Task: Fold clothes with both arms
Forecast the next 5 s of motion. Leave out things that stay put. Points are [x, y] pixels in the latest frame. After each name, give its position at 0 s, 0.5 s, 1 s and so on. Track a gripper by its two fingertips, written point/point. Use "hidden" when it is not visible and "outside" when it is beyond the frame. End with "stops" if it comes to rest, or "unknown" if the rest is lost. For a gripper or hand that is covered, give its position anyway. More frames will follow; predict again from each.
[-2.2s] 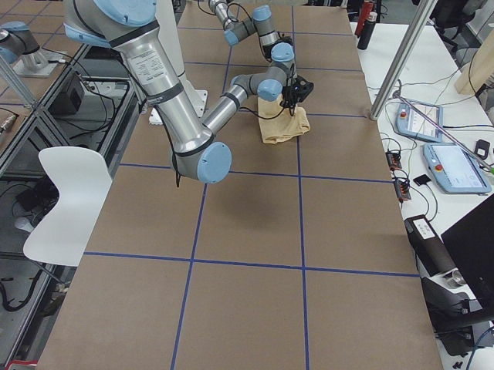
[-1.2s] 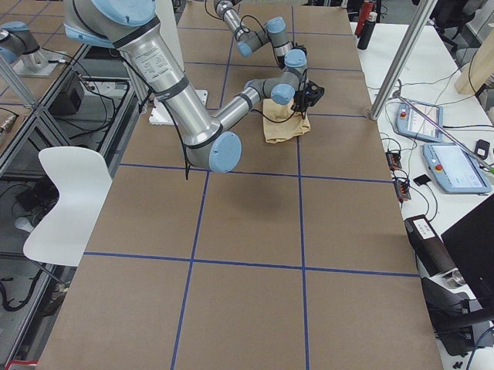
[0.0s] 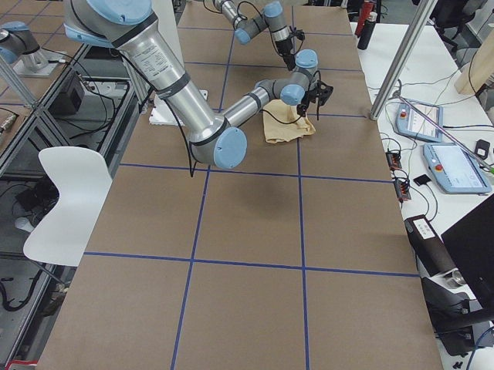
robot's left gripper: [290, 71]/[295, 76] [291, 53]/[294, 58] [292, 49]/[295, 54] [292, 48]/[295, 53] [292, 47]/[295, 52] [292, 46]/[295, 52] [294, 37]/[297, 42] [296, 20]/[296, 26] [301, 16]/[302, 22] [295, 21]/[296, 28] [292, 4]/[290, 12]
robot's right gripper: [312, 104]/[304, 116] [294, 102]/[287, 116] [283, 106]/[280, 118] [287, 108]/[286, 119] [302, 106]/[301, 118] [313, 98]/[313, 111] [318, 95]/[319, 108] [321, 112]/[323, 127] [310, 140]/[311, 158] [302, 166]/[300, 184] [303, 189]/[302, 210]

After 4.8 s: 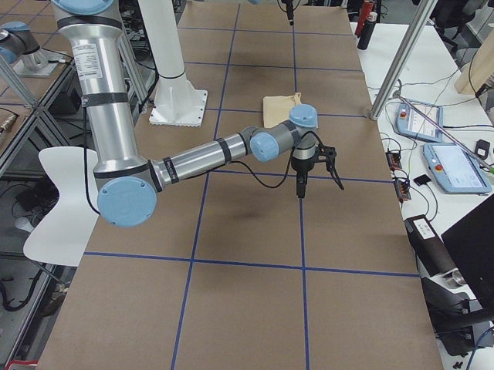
robot's left gripper: [291, 14]/[291, 22] outside outside outside outside outside stops
robot's right gripper: [303, 181]/[302, 200] [297, 203]/[298, 227] [269, 224]/[269, 251] [260, 232]/[260, 260] [256, 239]/[254, 268] [255, 240]/[253, 269] [259, 238]/[255, 266] [264, 240]/[260, 268] stops

